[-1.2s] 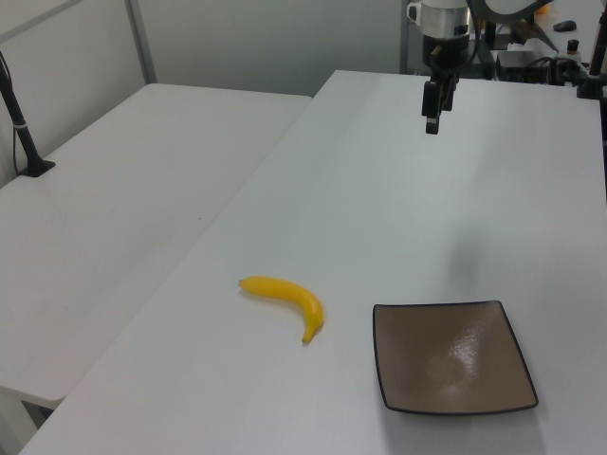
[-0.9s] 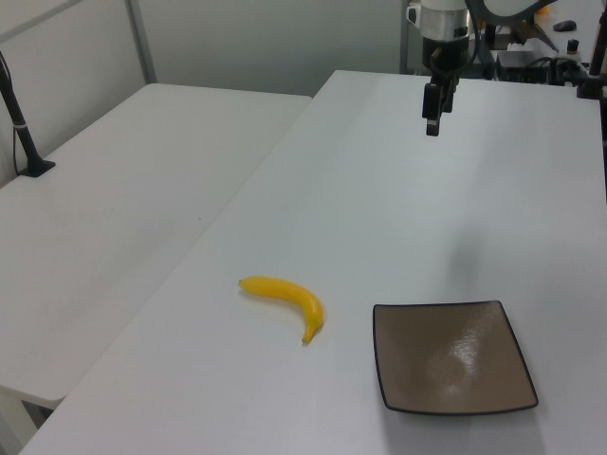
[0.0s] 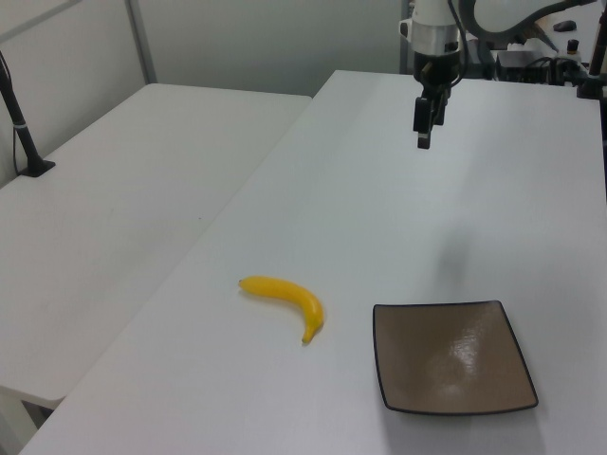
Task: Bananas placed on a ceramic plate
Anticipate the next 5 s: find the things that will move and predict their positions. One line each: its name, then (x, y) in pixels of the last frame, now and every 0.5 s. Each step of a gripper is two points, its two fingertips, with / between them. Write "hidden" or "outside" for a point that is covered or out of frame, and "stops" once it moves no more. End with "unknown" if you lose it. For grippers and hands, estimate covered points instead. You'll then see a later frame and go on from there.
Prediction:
yellow banana: (290, 296) (290, 296) (290, 296) (290, 296) (290, 296) (286, 283) (301, 256) (331, 224) (397, 256) (436, 308) (446, 342)
gripper: (438, 126)/(424, 148) (388, 163)/(364, 180) (347, 214)/(315, 230) (314, 248)/(281, 263) (308, 284)/(277, 303) (295, 291)/(286, 298) (289, 249)/(278, 255) (339, 224)/(331, 231) (401, 258)/(396, 267) (434, 295)/(430, 311) (435, 275)/(425, 309)

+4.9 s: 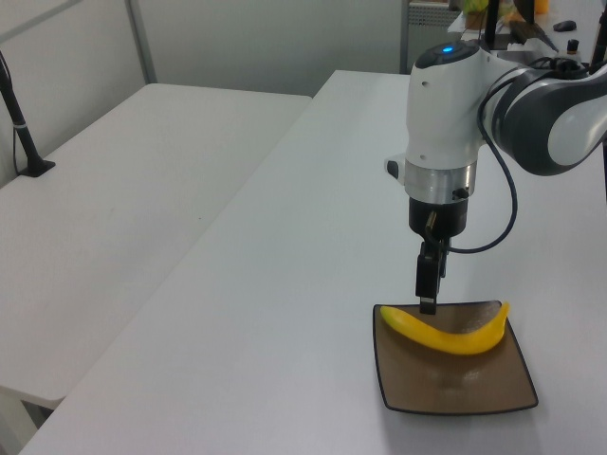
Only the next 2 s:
yellow banana: (449, 339) (439, 351) stops
gripper: (436, 278)/(427, 312) (430, 219)/(424, 253) (438, 128)/(428, 152) (445, 107)/(433, 125) (449, 107)/(438, 128)

